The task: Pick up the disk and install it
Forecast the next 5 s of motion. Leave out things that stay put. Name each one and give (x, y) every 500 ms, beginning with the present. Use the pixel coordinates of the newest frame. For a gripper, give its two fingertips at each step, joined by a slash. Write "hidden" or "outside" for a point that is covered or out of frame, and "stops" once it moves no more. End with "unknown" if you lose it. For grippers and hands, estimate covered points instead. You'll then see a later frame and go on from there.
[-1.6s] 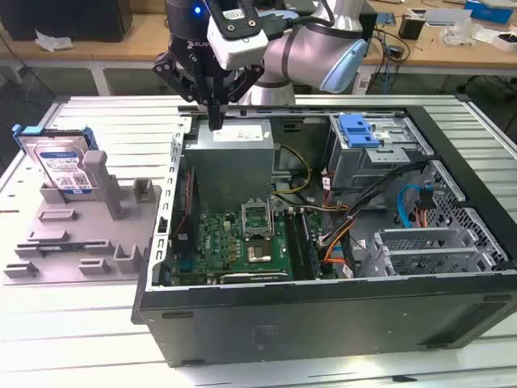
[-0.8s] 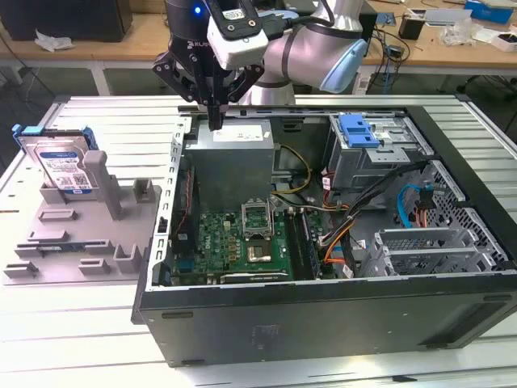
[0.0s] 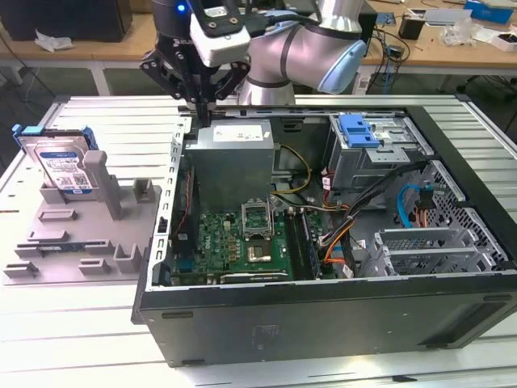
gripper: (203, 126)/(203, 126) (179, 123)/(179, 123) (165, 121)/(165, 121) (150, 119)/(150, 119) (134, 117)/(134, 117) (118, 115)/(118, 115) (105, 114)/(104, 114) (88, 112)/(88, 112) (69, 109)/(68, 109) (55, 107)/(54, 107) (43, 105)/(43, 105)

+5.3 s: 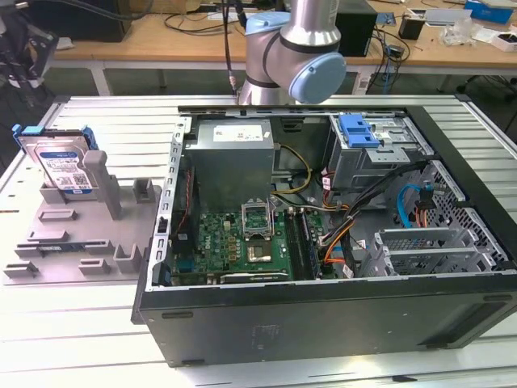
gripper: (37, 104)/(37, 104) (29, 101)/(28, 101) (24, 98)/(23, 98) (24, 97)/(23, 97) (24, 97)/(23, 97) (24, 97)/(23, 97) (24, 97)/(24, 97) (24, 97)/(23, 97) (23, 97)/(22, 97) stops

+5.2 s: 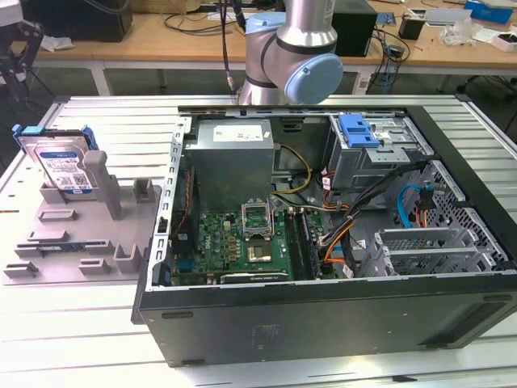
gripper: (19, 98)/(19, 98) (19, 98)/(18, 99) (24, 98)/(12, 101) (29, 96)/(6, 104) (29, 96)/(6, 105) (27, 96)/(6, 106) (26, 96)/(7, 106) (24, 96)/(8, 107) stops

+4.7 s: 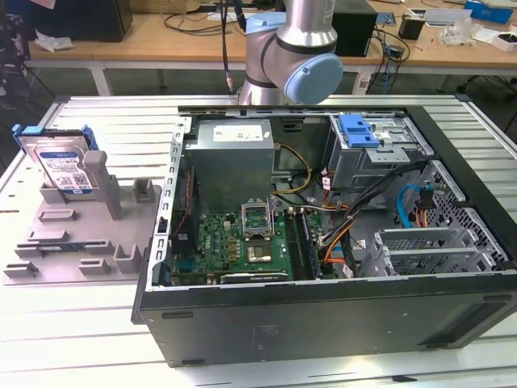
gripper: (22, 97)/(10, 109) (22, 98)/(10, 110) (22, 98)/(11, 110) (22, 99)/(12, 111) (23, 100)/(13, 112) (22, 100)/(13, 112) (23, 100)/(13, 112) (25, 101)/(15, 113) (26, 102)/(16, 114) (27, 104)/(17, 116) (29, 107)/(19, 119)

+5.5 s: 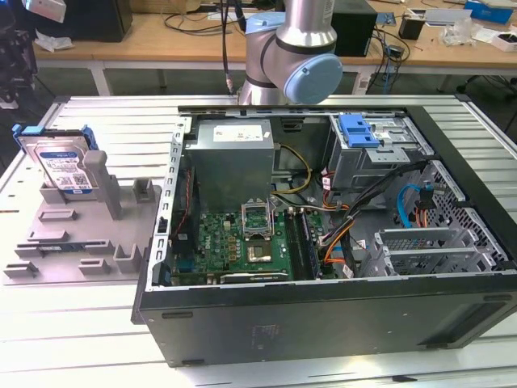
gripper: (31, 110)/(21, 122) (32, 113)/(22, 125) (33, 115)/(24, 127) (34, 117)/(25, 129) (36, 119)/(26, 131) (37, 122)/(28, 134) (38, 124)/(29, 136) (39, 127)/(31, 139) (40, 128)/(31, 141) stops

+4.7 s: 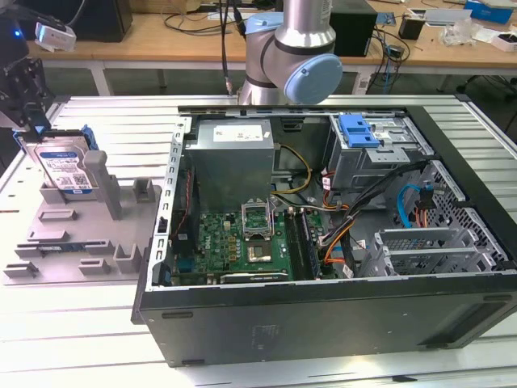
gripper: (41, 131)/(32, 143) (42, 133)/(34, 145) (43, 135)/(35, 147) (44, 137)/(36, 149) (45, 139)/(36, 151) (45, 140)/(37, 152) stops

